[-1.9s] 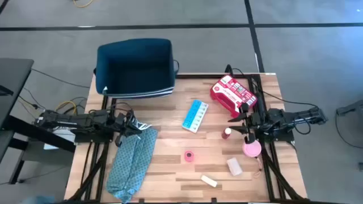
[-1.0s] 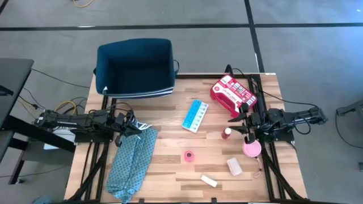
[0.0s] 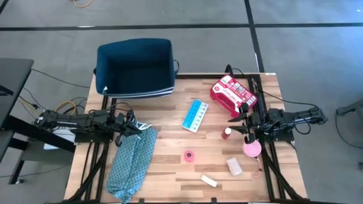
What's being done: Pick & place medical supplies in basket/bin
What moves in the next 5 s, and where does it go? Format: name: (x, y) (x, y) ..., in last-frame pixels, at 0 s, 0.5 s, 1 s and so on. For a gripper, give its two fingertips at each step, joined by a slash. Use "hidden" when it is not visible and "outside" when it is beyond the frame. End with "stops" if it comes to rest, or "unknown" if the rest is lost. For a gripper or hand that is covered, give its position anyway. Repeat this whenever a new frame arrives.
robot's left gripper: (142, 133)/(142, 133) (142, 133)/(142, 133) (143, 128)/(143, 128) (143, 126)/(143, 126) (141, 115)/(140, 119) (142, 113)/(142, 117) (143, 113)/(143, 117) (143, 111)/(143, 114) stops
robot's right gripper: (229, 127)/(228, 122) (229, 127)/(228, 122) (229, 127)/(228, 122) (229, 126)/(229, 121) (230, 119)/(230, 114) (230, 118)/(230, 112) (227, 124)/(227, 115) (224, 132)/(224, 123) (223, 135)/(222, 126) (223, 136)/(222, 128) (221, 133)/(221, 130)

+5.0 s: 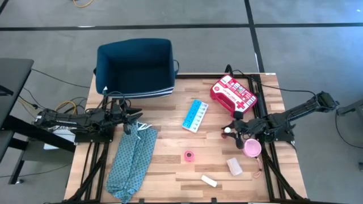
red bottle with white cap: (226, 133) (228, 111) (197, 76) (180, 82) (162, 88) (147, 92) stops
robot's left gripper: (142, 110)/(143, 113) (141, 106)/(142, 109) (141, 105)/(142, 109) (142, 107)/(143, 110) (142, 111)/(143, 113) (143, 117)/(143, 120) (134, 127)/(132, 131) (171, 142)/(169, 147) (188, 167)/(187, 172) (189, 158)/(189, 162) (188, 155)/(188, 159)
robot's right gripper: (221, 133)/(221, 130) (231, 107)/(231, 103) (195, 73)/(197, 68) (149, 63)/(151, 58) (144, 73)/(146, 66) (167, 75)/(170, 67) (207, 99)/(209, 93) (209, 118)/(211, 112) (214, 134)/(216, 128) (215, 137)/(216, 131) (215, 137)/(216, 131)

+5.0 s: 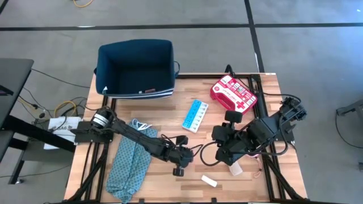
pink tape roll: (189, 156) hidden (189, 156) (189, 155) (188, 146) (184, 123) (181, 105) hidden hidden (152, 84) (151, 84)
robot's left gripper: (188, 155)/(188, 159) (190, 157)/(190, 161) (190, 158)/(188, 163) (192, 154)/(190, 161) (190, 153)/(188, 159) (189, 149)/(189, 150) (175, 91)/(175, 92) (149, 63)/(150, 64) (150, 75)/(152, 76) (150, 59)/(155, 63) (150, 57)/(154, 61)
robot's right gripper: (215, 137)/(216, 131) (215, 137)/(216, 131) (215, 137)/(216, 131) (215, 137)/(216, 131) (215, 137)/(216, 131) (215, 137)/(216, 131) (215, 137)/(217, 131) (216, 138)/(217, 132) (216, 139)/(217, 134) (216, 139)/(217, 134) (218, 149)/(220, 144)

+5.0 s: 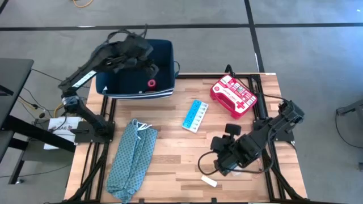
wrapped beige bandage roll: (234, 167) hidden hidden hidden hidden hidden hidden hidden (169, 84) (151, 60) (148, 65)
robot's left gripper: (150, 57)/(154, 61) (141, 66)/(144, 71) (141, 65)/(146, 71) (151, 67)/(155, 73) (156, 72)/(159, 78) (156, 73)/(159, 79) (163, 77)/(165, 83) (165, 86)/(167, 93) (148, 82)/(151, 89) (146, 84)/(149, 91) (146, 84)/(149, 91)
robot's right gripper: (218, 149)/(220, 144) (216, 176)/(217, 169) (229, 171)/(234, 165) (229, 172)/(237, 166) (229, 171)/(237, 166) (234, 172)/(242, 168) (231, 174)/(233, 172) (199, 147)/(200, 143) (172, 74)/(175, 70) (150, 65)/(152, 60) (149, 72)/(152, 64)

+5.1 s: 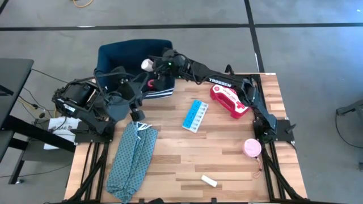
wrapped beige bandage roll: (148, 65) (152, 69) (153, 84) (162, 86) stops
thin white gauze roll: (209, 181) (209, 181) (209, 181) (209, 181) (209, 181) hidden (209, 181) hidden (212, 197) hidden hidden
robot's left gripper: (146, 84)/(149, 91) (146, 86)/(150, 92) (147, 87)/(150, 94) (149, 93)/(151, 99) (150, 101)/(153, 107) (149, 128)/(151, 134) (145, 138)/(146, 145) (145, 137)/(146, 144) stops
robot's right gripper: (150, 72)/(153, 64) (155, 75)/(158, 68) (155, 76)/(157, 68) (161, 78)/(164, 69) (195, 132)/(197, 123) (211, 179)/(212, 169) (208, 180)/(211, 171) (209, 178)/(213, 170) (213, 178)/(217, 170) (214, 196)/(216, 187) (211, 199)/(212, 190)

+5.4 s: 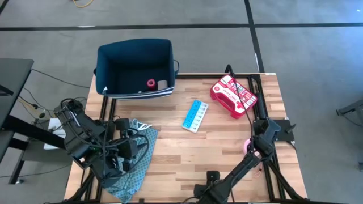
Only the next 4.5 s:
thin white gauze roll: hidden hidden (174, 118) (163, 58) (153, 63) (147, 87) hidden hidden hidden hidden
robot's left gripper: (145, 136)/(146, 142) (146, 133)/(147, 140) (146, 128)/(148, 135) (147, 122)/(150, 128) (149, 118)/(151, 124) (149, 114)/(152, 120) (150, 109)/(153, 115) (146, 91)/(150, 96) (148, 87)/(151, 93) (149, 87)/(152, 93)
robot's right gripper: (209, 197)/(210, 188) (203, 184)/(203, 182) (178, 117)/(179, 115) (157, 60)/(158, 58) (153, 63)/(155, 60) (151, 65)/(154, 58) (183, 70)/(185, 61) (218, 106)/(220, 100) (245, 143)/(249, 138) (258, 154)/(261, 151)

